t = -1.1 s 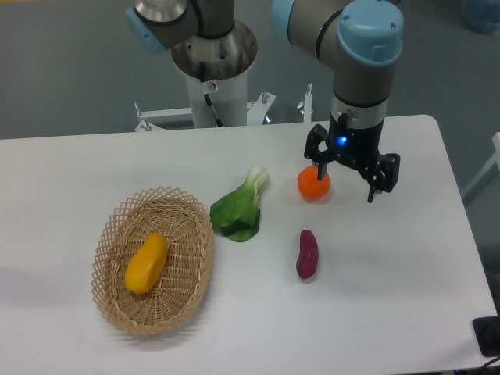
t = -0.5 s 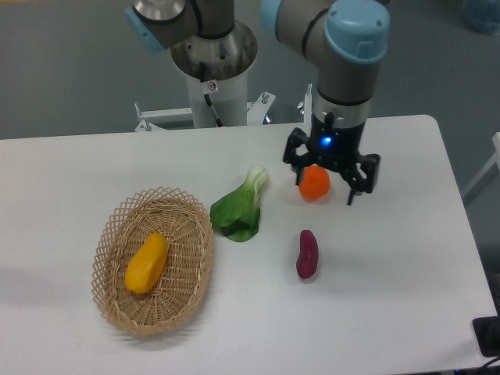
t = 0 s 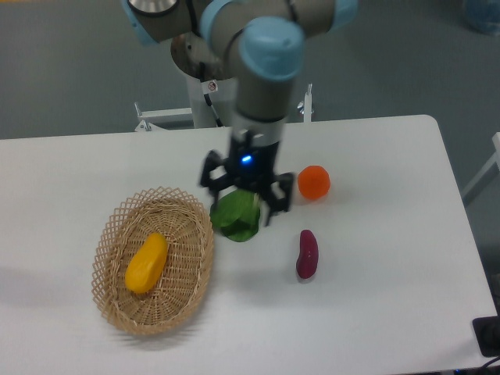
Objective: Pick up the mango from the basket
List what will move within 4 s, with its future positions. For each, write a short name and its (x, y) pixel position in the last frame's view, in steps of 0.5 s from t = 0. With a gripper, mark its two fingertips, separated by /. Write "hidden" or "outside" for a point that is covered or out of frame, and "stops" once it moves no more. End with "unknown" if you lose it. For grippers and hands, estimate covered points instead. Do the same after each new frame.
yellow mango: (146, 263) (146, 263) (146, 263) (146, 263) (146, 263) (147, 264) (180, 253) (240, 233) (294, 215)
gripper: (268, 219)/(219, 206) (173, 255)/(129, 238) (164, 274)/(124, 258) (166, 278)/(128, 263) (164, 278)/(126, 262) (156, 276)/(136, 268) (154, 275)/(135, 268) (221, 259)/(201, 251) (314, 222)/(294, 213)

